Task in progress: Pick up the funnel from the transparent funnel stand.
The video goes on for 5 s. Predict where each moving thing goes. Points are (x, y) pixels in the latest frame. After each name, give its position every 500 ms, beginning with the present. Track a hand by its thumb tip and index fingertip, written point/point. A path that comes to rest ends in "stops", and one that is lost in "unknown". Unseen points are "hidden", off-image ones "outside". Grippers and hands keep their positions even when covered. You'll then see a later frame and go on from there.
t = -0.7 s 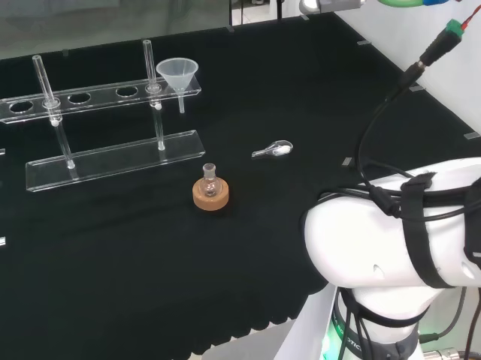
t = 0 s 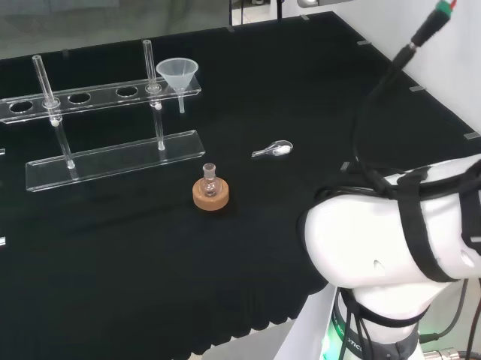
robot hand: outside outside (191, 11)/(192, 0) (185, 18)/(185, 0) (175, 28)/(173, 0) (171, 42)/(168, 0) (166, 57)/(162, 18) (164, 68)/(161, 34) (165, 78)/(164, 44) (167, 87)/(166, 53) (162, 91)/(162, 57)

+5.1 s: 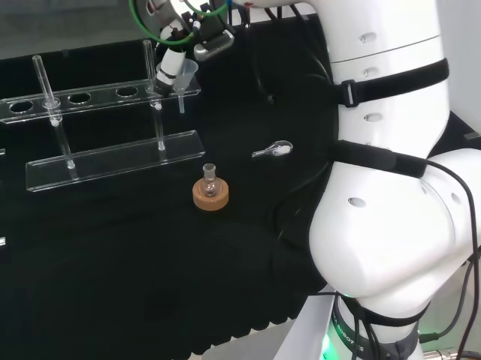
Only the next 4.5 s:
translucent plastic funnel: (178, 79) (178, 79) (178, 79) (178, 79) (178, 81) (177, 84) (176, 81) (179, 67) (189, 44) (199, 25)
robot hand: (161, 92)/(162, 58) (164, 94)/(164, 61) (175, 90)/(176, 61) (180, 89)/(181, 61) (177, 90)/(178, 64) (174, 90)/(175, 67) (172, 88)/(174, 65) (176, 78)/(178, 54) (188, 59)/(190, 34) (198, 43)/(200, 17)

